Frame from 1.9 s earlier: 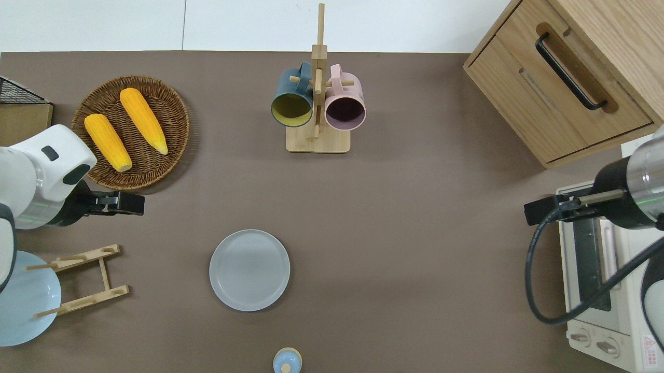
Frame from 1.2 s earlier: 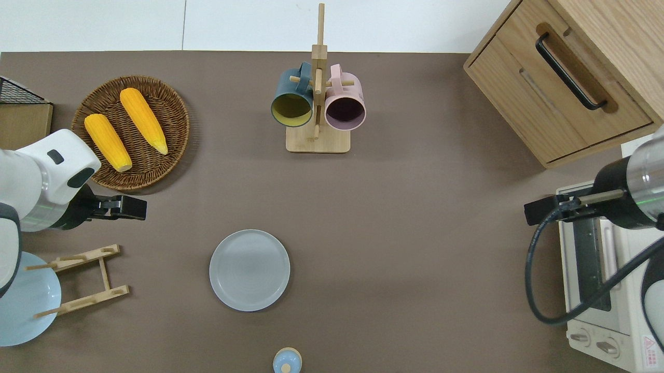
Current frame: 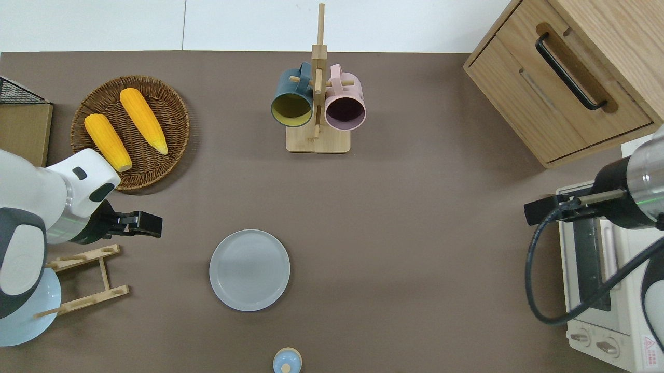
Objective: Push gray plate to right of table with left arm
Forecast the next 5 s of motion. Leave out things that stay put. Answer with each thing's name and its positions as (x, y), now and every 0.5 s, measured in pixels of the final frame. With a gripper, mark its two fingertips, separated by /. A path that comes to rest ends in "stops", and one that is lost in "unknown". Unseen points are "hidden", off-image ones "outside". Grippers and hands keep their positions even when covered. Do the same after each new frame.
gray plate: (250, 270) (250, 270) (250, 270) (250, 270) (250, 270) (250, 270) (254, 270) (257, 270) (257, 270) (269, 268) (307, 264)
robot's left gripper: (158, 232)/(112, 234) (180, 253)/(137, 254) (202, 265)/(161, 264) (216, 272)/(177, 271) (225, 274)/(188, 273) (239, 275)/(203, 274) (233, 274)/(213, 273) (224, 273)/(220, 273) (223, 272)/(222, 273) (233, 272)/(232, 272) (272, 271)/(271, 271)

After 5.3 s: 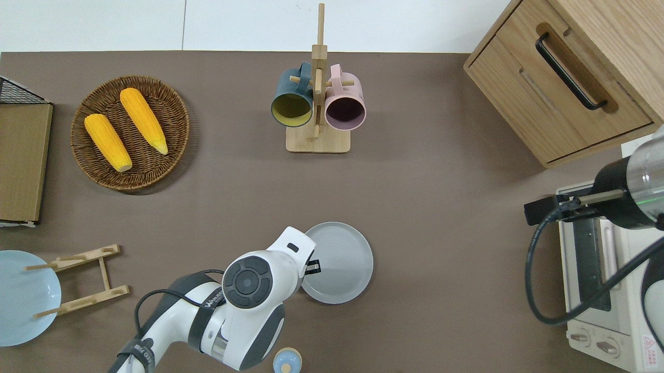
gray plate: (334, 262) (363, 259) (387, 253) (407, 250) (414, 250) (417, 250) stops
robot's left gripper: (299, 270)/(297, 271) (333, 269)/(331, 270) (354, 265)/(353, 265) (375, 262)/(373, 263) (384, 262)/(382, 262) (387, 261)/(381, 264) (399, 252)/(367, 263) (380, 242)/(344, 253) (328, 217)/(285, 226) (263, 192)/(215, 199) (171, 179)/(120, 180)

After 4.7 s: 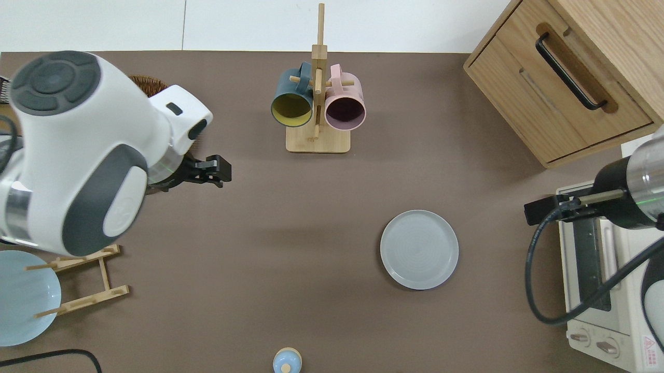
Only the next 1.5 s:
robot's left gripper: (220, 183)/(171, 188) (145, 180)/(93, 181) (155, 194)/(106, 194) (144, 214)/(94, 211)

